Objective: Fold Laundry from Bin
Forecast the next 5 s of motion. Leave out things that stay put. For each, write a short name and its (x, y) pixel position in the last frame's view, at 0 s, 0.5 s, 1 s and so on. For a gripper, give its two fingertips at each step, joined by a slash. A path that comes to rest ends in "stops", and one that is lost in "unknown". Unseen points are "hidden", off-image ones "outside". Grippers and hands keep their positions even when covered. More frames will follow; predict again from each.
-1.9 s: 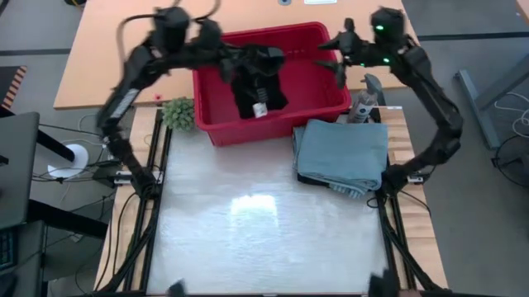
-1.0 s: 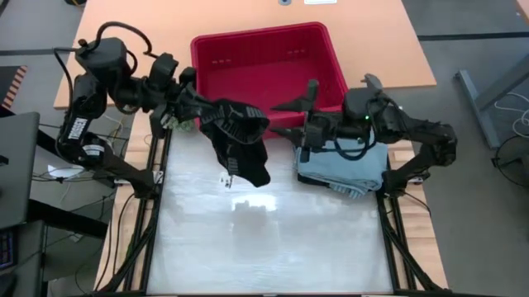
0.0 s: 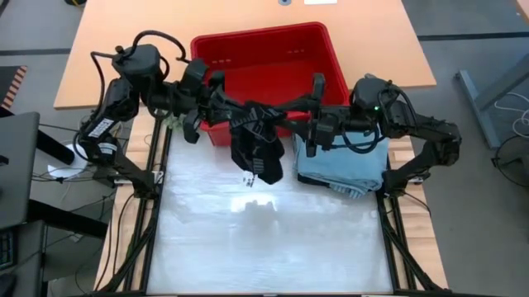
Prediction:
black boxer shorts: (256, 141) (274, 139) (296, 136) (298, 111) (308, 111) (306, 111) (298, 111) (289, 111) (273, 113) (276, 117) (296, 111)
robot's left gripper: (247, 111)/(247, 111) (258, 110)/(258, 113) (250, 128)/(253, 138) (273, 151)/(275, 162) (293, 142)/(296, 152) (309, 149)/(311, 159) (302, 137)/(306, 146) (301, 137)/(305, 146) (296, 130)/(301, 137) (289, 128)/(290, 130) (272, 135)/(272, 135)
robot's right gripper: (274, 123)/(274, 109) (286, 102)/(286, 101) (311, 92)/(311, 91) (327, 61)/(327, 61) (331, 64)/(331, 64) (338, 56)/(339, 56) (324, 59)/(325, 59) (297, 63)/(297, 63) (285, 67)/(286, 66) (289, 72)/(289, 71) (327, 51)/(328, 51)

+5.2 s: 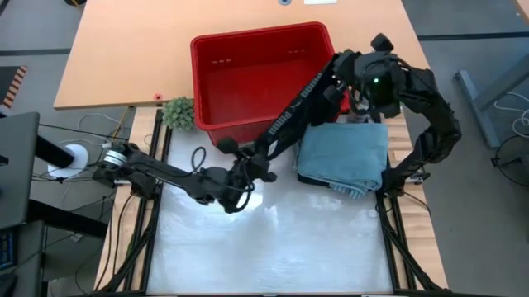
black boxer shorts: (303, 109) (283, 147) (265, 189) (256, 243) (256, 238) (249, 224) (249, 211) (248, 201) stops
robot's left gripper: (261, 134)/(261, 134) (234, 133)/(234, 133) (212, 173)/(212, 173) (211, 220)/(211, 220) (205, 230)/(205, 230) (205, 216)/(205, 216) (201, 190)/(201, 190) (201, 181)/(203, 184) (210, 200)/(209, 210) (215, 199)/(211, 208) (214, 196)/(213, 201)
robot's right gripper: (337, 56)/(338, 55) (327, 103)/(328, 102) (321, 175)/(322, 174) (304, 237)/(305, 236) (296, 220)/(296, 220) (291, 182)/(291, 182) (274, 168)/(274, 168) (277, 162)/(280, 158) (273, 161)/(277, 157) (273, 166)/(276, 161) (276, 179)/(274, 173)

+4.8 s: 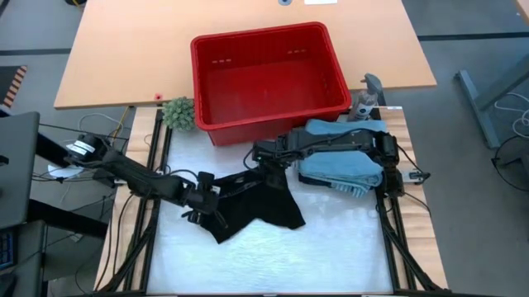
black boxer shorts: (248, 201) (248, 201) (248, 201) (248, 203) (248, 204) (248, 207) (248, 207) (248, 207) (248, 209) (249, 216) (250, 253)
robot's left gripper: (214, 196)/(212, 203) (214, 196)/(213, 201) (214, 196)/(213, 201) (213, 196)/(212, 201) (211, 201)/(211, 201) (208, 212)/(208, 212) (206, 213)/(206, 213) (207, 212)/(207, 212) (203, 212)/(203, 212) (197, 217)/(197, 217) (207, 256)/(207, 256)
robot's right gripper: (273, 169)/(274, 163) (276, 176)/(273, 171) (275, 171)/(271, 166) (280, 168)/(278, 166) (288, 176)/(288, 176) (280, 182)/(277, 177) (262, 170)/(255, 162) (263, 173)/(257, 165) (270, 171)/(269, 170) (279, 178)/(279, 178) (299, 236)/(299, 235)

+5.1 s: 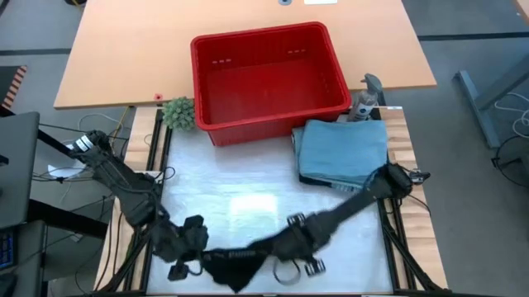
black boxer shorts: (250, 262) (255, 283) (253, 274) (253, 255) (254, 235) (253, 218) stops
robot's left gripper: (205, 261)/(205, 261) (205, 287)/(205, 287) (204, 273)/(204, 273) (202, 238)/(202, 238) (206, 217)/(206, 217) (207, 194)/(207, 198) (204, 179)/(205, 188) (198, 180)/(202, 183) (201, 186)/(204, 187) (200, 198)/(204, 200) (196, 198)/(202, 200)
robot's right gripper: (304, 248)/(304, 247) (313, 278)/(313, 277) (308, 259)/(308, 259) (287, 221)/(287, 220) (278, 194)/(277, 193) (275, 178)/(275, 171) (272, 177)/(273, 166) (277, 170)/(282, 161) (280, 167)/(287, 159) (286, 169)/(293, 161) (284, 168)/(291, 160)

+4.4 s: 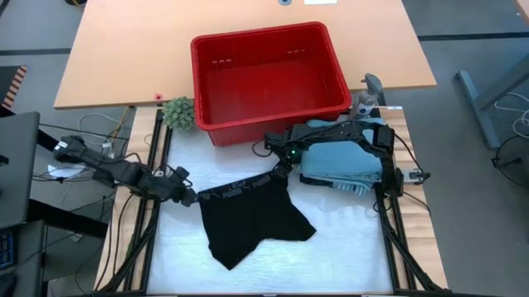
black boxer shorts: (251, 216) (251, 216) (251, 216) (252, 216) (246, 214) (241, 213) stops
robot's left gripper: (200, 197)/(204, 199) (198, 197)/(204, 199) (202, 197)/(208, 198) (204, 198)/(206, 199) (204, 197)/(204, 197) (192, 195)/(192, 195) (192, 195)/(192, 195) (192, 195)/(192, 195) (193, 194)/(193, 194) (193, 194)/(193, 194) (201, 194)/(201, 194)
robot's right gripper: (287, 169)/(293, 160) (285, 168)/(291, 160) (282, 167)/(289, 159) (283, 166)/(289, 157) (274, 168)/(280, 159) (262, 165)/(267, 156) (264, 168)/(270, 160) (264, 164)/(270, 156) (262, 165)/(269, 157) (266, 174)/(271, 167) (261, 170)/(262, 170)

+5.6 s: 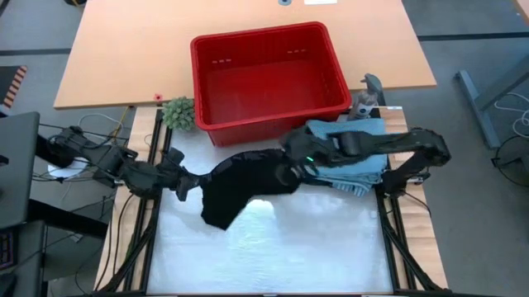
black boxer shorts: (246, 182) (254, 206) (251, 257) (246, 258) (247, 246) (248, 234) (250, 229) stops
robot's left gripper: (208, 180)/(208, 180) (212, 206)/(212, 206) (193, 285)/(193, 285) (195, 241)/(196, 241) (204, 215)/(204, 215) (205, 203)/(205, 203) (200, 191)/(207, 196) (213, 205)/(217, 210) (216, 216)/(219, 220) stops
robot's right gripper: (272, 154)/(273, 154) (288, 190)/(288, 190) (305, 251)/(305, 250) (292, 227)/(293, 226) (282, 201)/(283, 201) (279, 181)/(279, 180) (276, 173)/(276, 172) (275, 171)/(283, 162) (296, 226)/(305, 213) (302, 243)/(314, 234) (300, 239)/(307, 234)

